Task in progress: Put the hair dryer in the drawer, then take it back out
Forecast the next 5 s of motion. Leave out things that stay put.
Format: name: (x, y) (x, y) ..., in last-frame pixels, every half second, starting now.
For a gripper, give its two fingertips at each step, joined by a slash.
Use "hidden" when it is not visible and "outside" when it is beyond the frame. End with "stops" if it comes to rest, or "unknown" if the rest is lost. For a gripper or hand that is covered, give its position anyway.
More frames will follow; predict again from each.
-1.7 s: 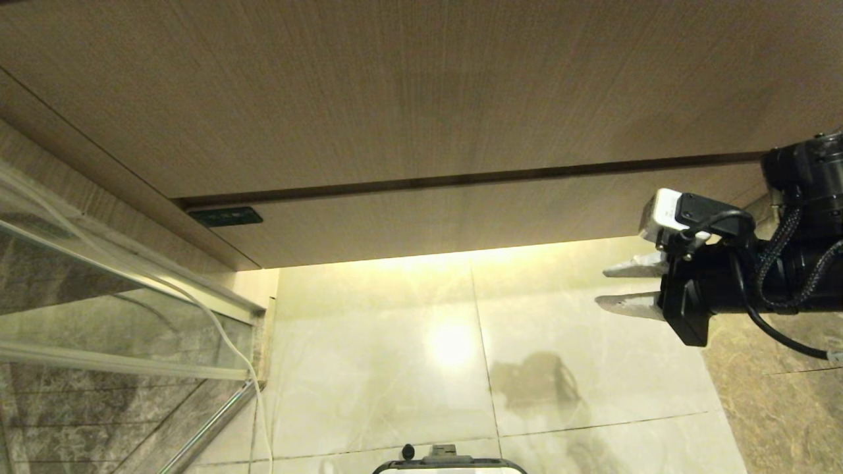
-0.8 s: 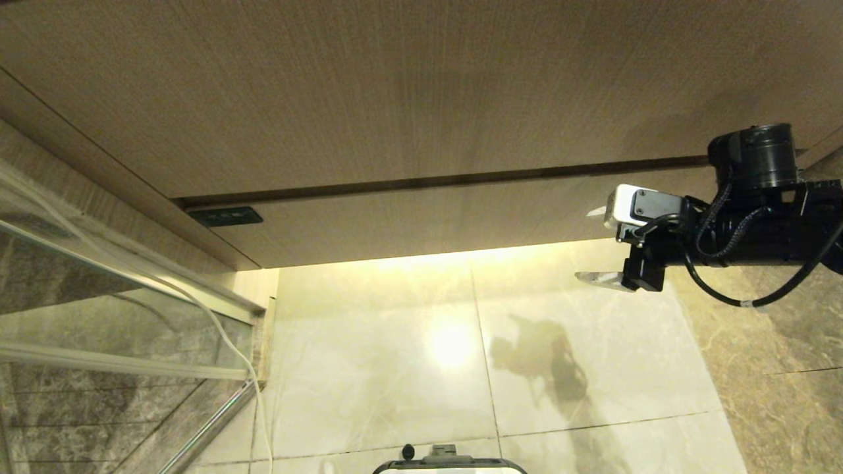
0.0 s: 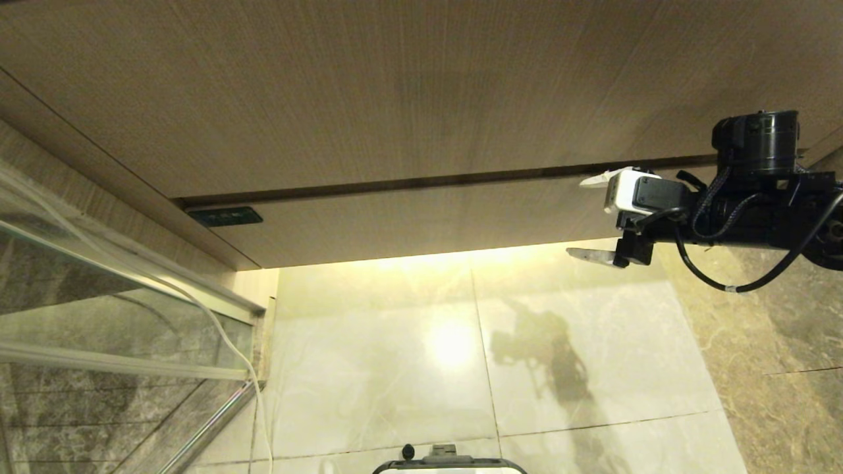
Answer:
wooden drawer: (474, 215) (474, 215) (474, 215) (474, 215) (474, 216) (475, 220) (477, 234) (482, 251) (486, 269) (497, 320) (501, 334)
white hair dryer: hidden hidden hidden hidden hidden hidden hidden hidden (630, 201) (647, 239) (653, 255)
robot's right gripper: (566, 245)/(578, 179) (557, 237)/(569, 172) (547, 229)/(559, 167) (540, 228)/(553, 168) (548, 241)/(559, 184) (556, 247)/(568, 191) (568, 266)/(579, 210) (578, 292)/(587, 236) (624, 353)/(624, 291) (676, 398)/(688, 335) (703, 389)/(728, 330)

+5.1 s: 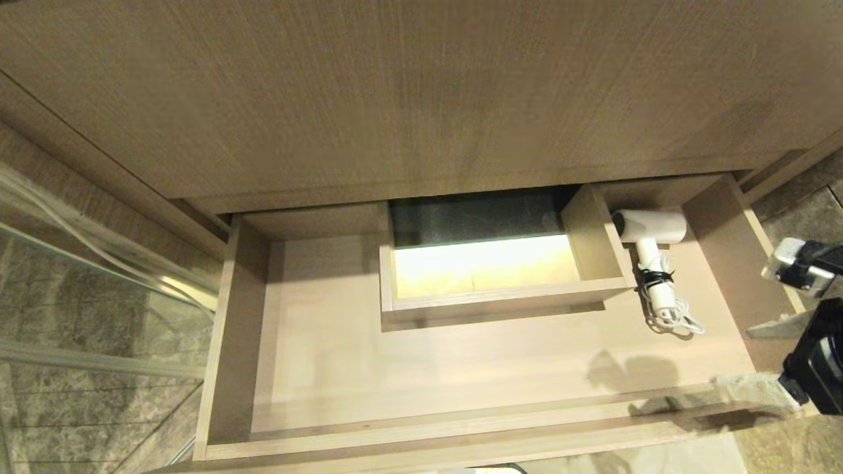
white hair dryer: (655, 258) (656, 259) (656, 259) (656, 259) (656, 259) (656, 259) (655, 259) (672, 254) (729, 233) (808, 194) hidden
robot's right gripper: (708, 375)/(738, 324) (751, 322)/(764, 316) (749, 272)/(751, 271) (687, 250)/(723, 250) (645, 254)/(691, 259) (626, 253)/(674, 258) (625, 258)/(656, 261) (641, 249)/(662, 250) (684, 222)/(710, 217) (767, 193)/(804, 185) outside

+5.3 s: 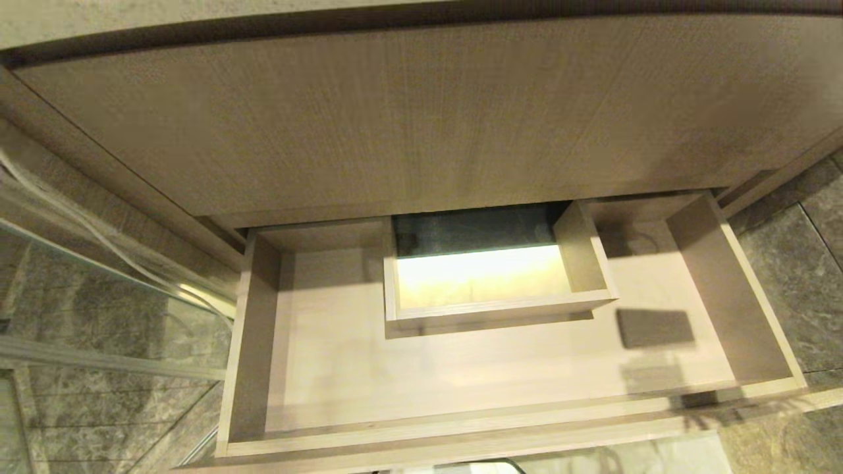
wooden drawer: (499, 344) (493, 352) (491, 359) (490, 371) (490, 383) (489, 394) stops
white hair dryer: hidden hidden hidden hidden hidden (840, 60) (823, 73) (792, 97) stops
robot's right gripper: outside outside outside outside outside outside (811, 72)/outside (725, 98)/(771, 84) (718, 90)/(784, 69) (800, 23)/outside outside

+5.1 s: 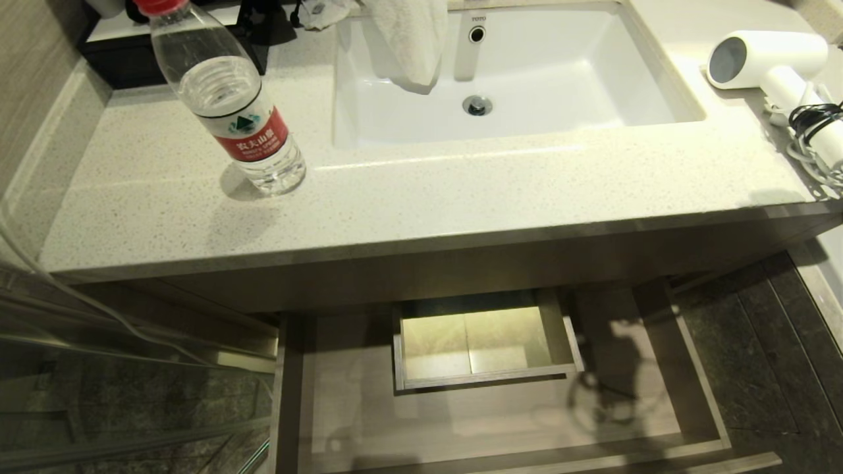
wooden drawer: (490, 396) (487, 378) (485, 357) (488, 352) (491, 347) (495, 339) (500, 333) (501, 337) (502, 338) (501, 335) (499, 327)
white hair dryer: (790, 97) (768, 70) (748, 38) (788, 18) (817, 4) hidden hidden hidden hidden hidden hidden
robot's right gripper: outside outside outside outside outside outside outside outside (809, 431)/(811, 431) (790, 425)/(792, 425) (775, 384)/(777, 384)

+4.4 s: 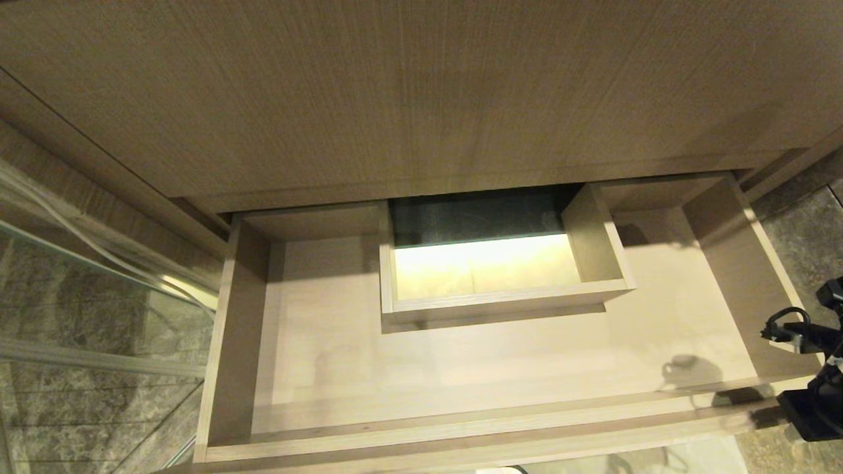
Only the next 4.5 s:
wooden drawer: (502, 337) (500, 328) (488, 278) (478, 232) (475, 218) stops
robot's right gripper: (793, 429)/(795, 429) (783, 406)/(784, 406) (760, 287)/(762, 286) (763, 261)/(765, 261) (757, 265)/(759, 264) (777, 328)/(779, 328) (827, 471)/(829, 470) outside outside outside

